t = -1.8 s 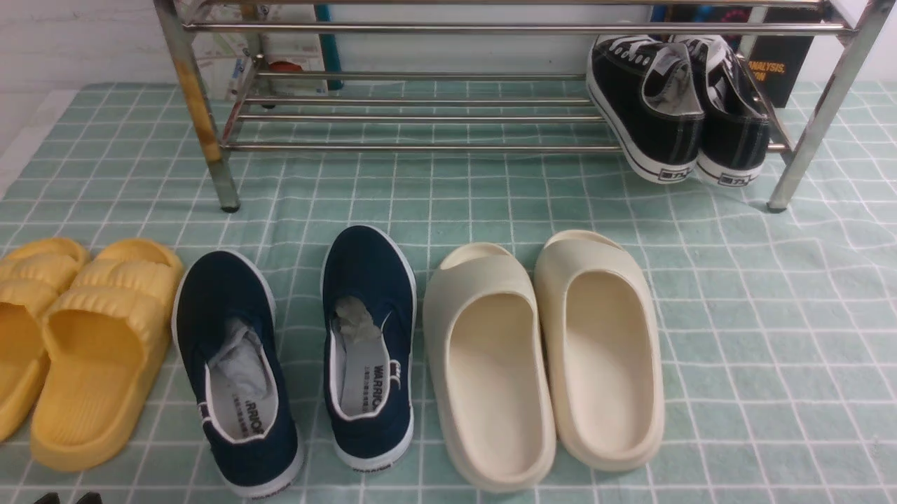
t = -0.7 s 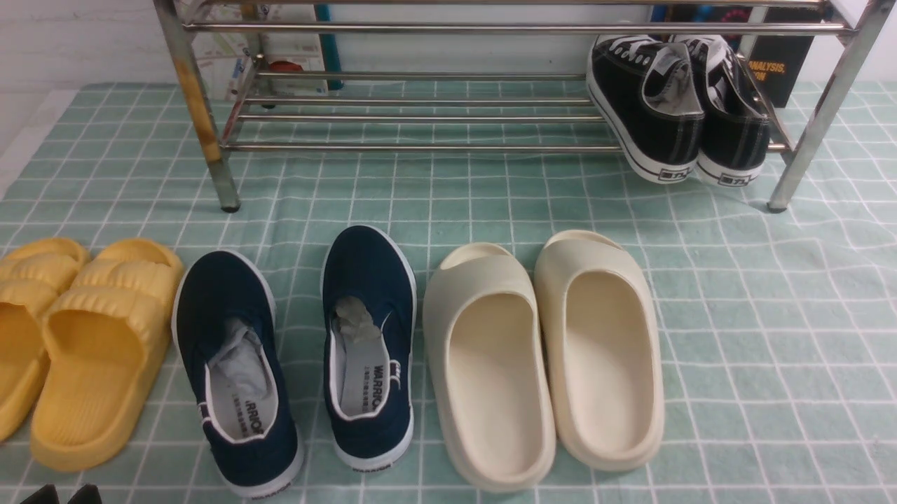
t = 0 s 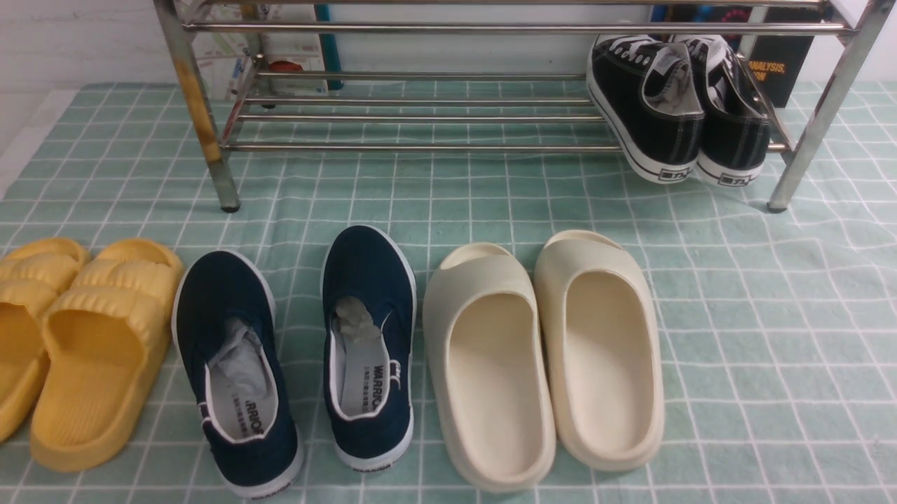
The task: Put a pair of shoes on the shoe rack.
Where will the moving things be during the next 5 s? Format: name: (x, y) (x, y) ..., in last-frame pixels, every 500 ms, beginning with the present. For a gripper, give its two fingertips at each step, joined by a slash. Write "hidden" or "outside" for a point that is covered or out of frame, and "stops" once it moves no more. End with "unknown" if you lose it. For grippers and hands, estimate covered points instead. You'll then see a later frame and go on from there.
navy slip-on shoe: (238, 372) (238, 372) (238, 372) (238, 372) (238, 372) (238, 371) (263, 319) (324, 193) (361, 124) (366, 97) (361, 104)
robot's left gripper: outside outside (61, 259)/(61, 259) (229, 329)/(229, 329) (223, 361)/(229, 360) (190, 394)/(237, 379) (191, 329)/(192, 329) (292, 172)/(293, 172) (341, 120)/(342, 120) (345, 97)/(346, 96) (316, 80)/(359, 74)

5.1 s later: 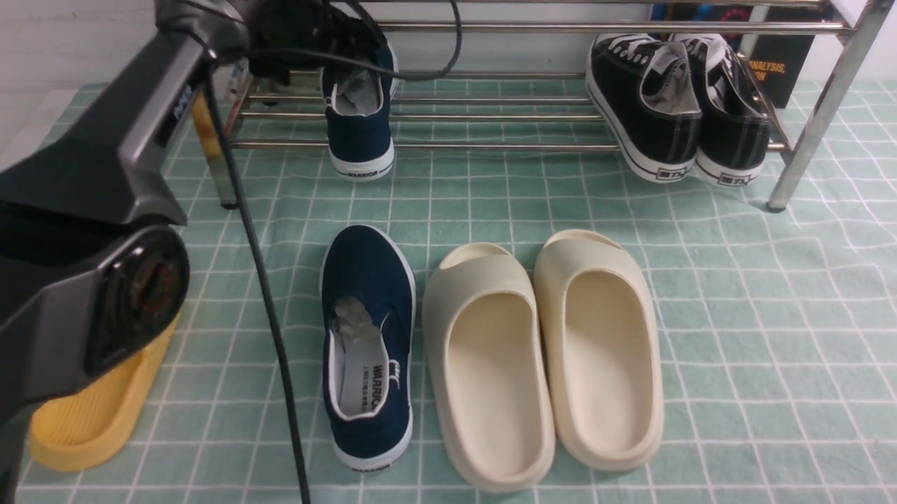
navy slip-on shoe: (369, 347) (369, 347) (369, 347) (365, 281) (417, 226) (450, 125) (443, 90) stops
robot's left gripper: (305, 70)/(351, 65) (310, 160)/(346, 157) (322, 370)/(354, 361) (310, 322)/(311, 322) (393, 252)/(395, 251) (446, 121)/(447, 121) (430, 102)/(431, 102) (435, 86)/(436, 85) (416, 77)/(454, 62) (436, 85)/(450, 81) (437, 83)/(487, 71)

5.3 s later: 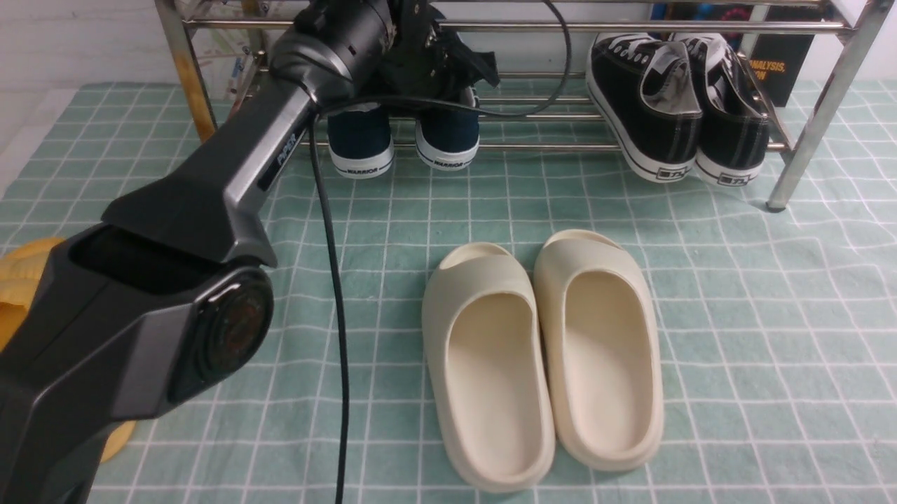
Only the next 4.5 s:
navy slip-on shoe: (447, 91) (455, 97) (462, 102) stops
robot's left gripper: (446, 105)/(467, 100) (453, 102)/(456, 102) (414, 79)/(460, 71) outside (33, 331)/(33, 331) (117, 503)/(117, 503) outside outside outside outside

